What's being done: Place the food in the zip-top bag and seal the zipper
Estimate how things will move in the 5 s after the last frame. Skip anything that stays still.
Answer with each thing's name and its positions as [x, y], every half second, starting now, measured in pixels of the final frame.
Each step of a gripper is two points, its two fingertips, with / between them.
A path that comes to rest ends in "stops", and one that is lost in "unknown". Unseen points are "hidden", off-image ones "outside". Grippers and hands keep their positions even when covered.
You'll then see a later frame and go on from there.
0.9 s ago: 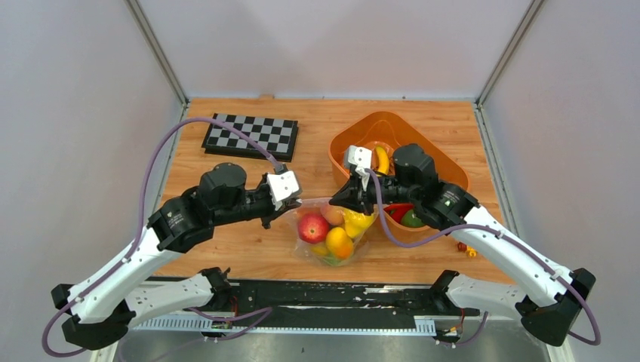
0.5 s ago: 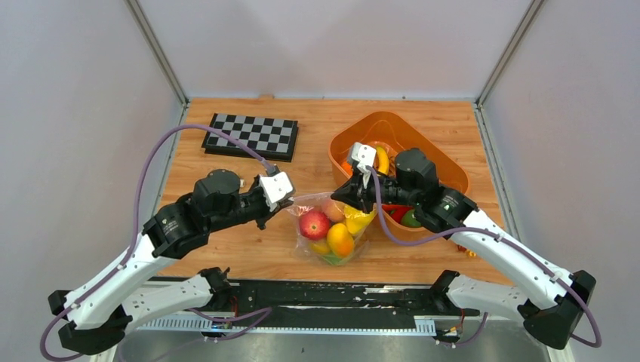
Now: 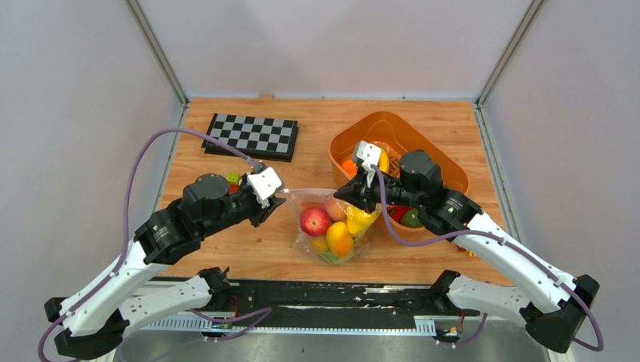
clear zip-top bag of toy food: [332, 226] [332, 226] [332, 227] [332, 227] [332, 226] [332, 227] [328, 227] [326, 228] [315, 225] [304, 209] [301, 227]
robot's left gripper: [278, 189]/[285, 199] [275, 171]/[294, 199] [290, 178]/[299, 201] [286, 185]/[290, 194] [279, 187]/[281, 193] [286, 179]/[294, 198] [289, 190]/[290, 193] [277, 177]/[288, 203] [244, 152]/[274, 176] [219, 152]/[254, 163] [198, 158]/[234, 162]
robot's right gripper: [334, 193]/[335, 193] [334, 195]/[334, 194] [333, 196]/[334, 195] [333, 196]/[334, 195] [333, 196]/[334, 195] [333, 198]/[333, 197] [331, 197]/[332, 196] [330, 198]/[330, 197] [307, 204]/[307, 203] [302, 170]/[302, 169] [301, 236]/[301, 235]

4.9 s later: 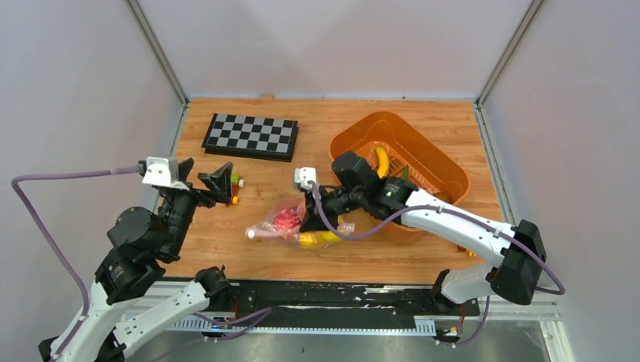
clear zip-top bag of toy food: [300, 224] [303, 239] [304, 232] [303, 227] [303, 226] [303, 226] [303, 226] [311, 226] [313, 216] [308, 217] [307, 217]
orange basket of toy produce: [397, 172] [397, 172] [397, 172] [397, 172] [397, 172] [401, 169] [422, 155] stops
robot's left gripper: [195, 158]/[231, 162] [222, 165]/[255, 172] [230, 176]/[262, 181] [242, 183]/[272, 188] [249, 196]/[278, 200] [255, 225]/[282, 226] [253, 234]/[280, 234] [273, 234]/[297, 237] [276, 205]/[302, 208] [244, 201]/[273, 202] [238, 176]/[270, 182]
robot's right gripper: [300, 228]/[300, 227] [304, 248]/[304, 248] [304, 253]/[305, 252] [298, 247]/[303, 235] [313, 228]/[325, 215] [336, 213]/[353, 207] [350, 199]/[370, 196] [318, 231]/[336, 225] [320, 210]/[340, 206] [358, 176]/[387, 170] [395, 159]/[431, 156]

